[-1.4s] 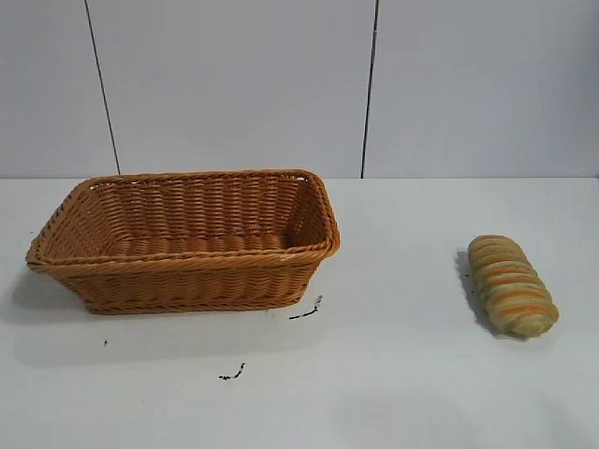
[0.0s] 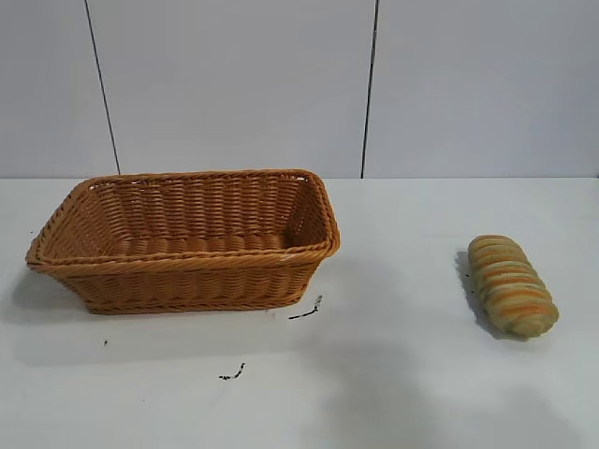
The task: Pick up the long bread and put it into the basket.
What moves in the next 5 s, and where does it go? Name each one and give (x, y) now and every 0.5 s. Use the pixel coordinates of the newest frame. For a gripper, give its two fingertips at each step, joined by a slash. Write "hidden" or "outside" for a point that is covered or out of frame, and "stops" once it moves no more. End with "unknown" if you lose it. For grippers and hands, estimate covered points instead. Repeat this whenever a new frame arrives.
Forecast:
long striped bread: (512, 285) (512, 285) (512, 285) (512, 285) (512, 285) (517, 283) (456, 234) (378, 174) (300, 114) (227, 131) (190, 169)
black robot gripper: outside outside (505, 229)/(597, 229) (476, 262)/(571, 263) (467, 293)/(557, 292) (497, 286)/(540, 282) (442, 239)/(474, 232) (367, 182)/(396, 172) (291, 125)/(318, 112) (224, 146)/(246, 133) (189, 193)/(210, 177)

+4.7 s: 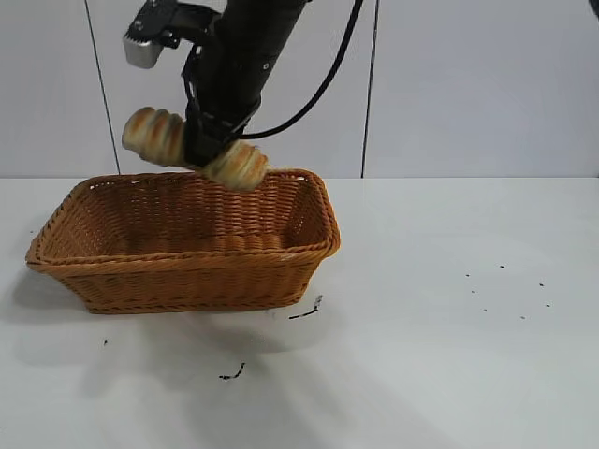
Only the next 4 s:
long striped bread: (195, 150) (187, 184) (178, 213) (168, 223) stops
black robot gripper: (196, 166)/(214, 154) (183, 214)/(207, 195) (168, 230)/(197, 206) (153, 150)/(196, 127) (203, 90)/(288, 87) (322, 74)/(408, 74) (442, 57)/(528, 60) outside outside

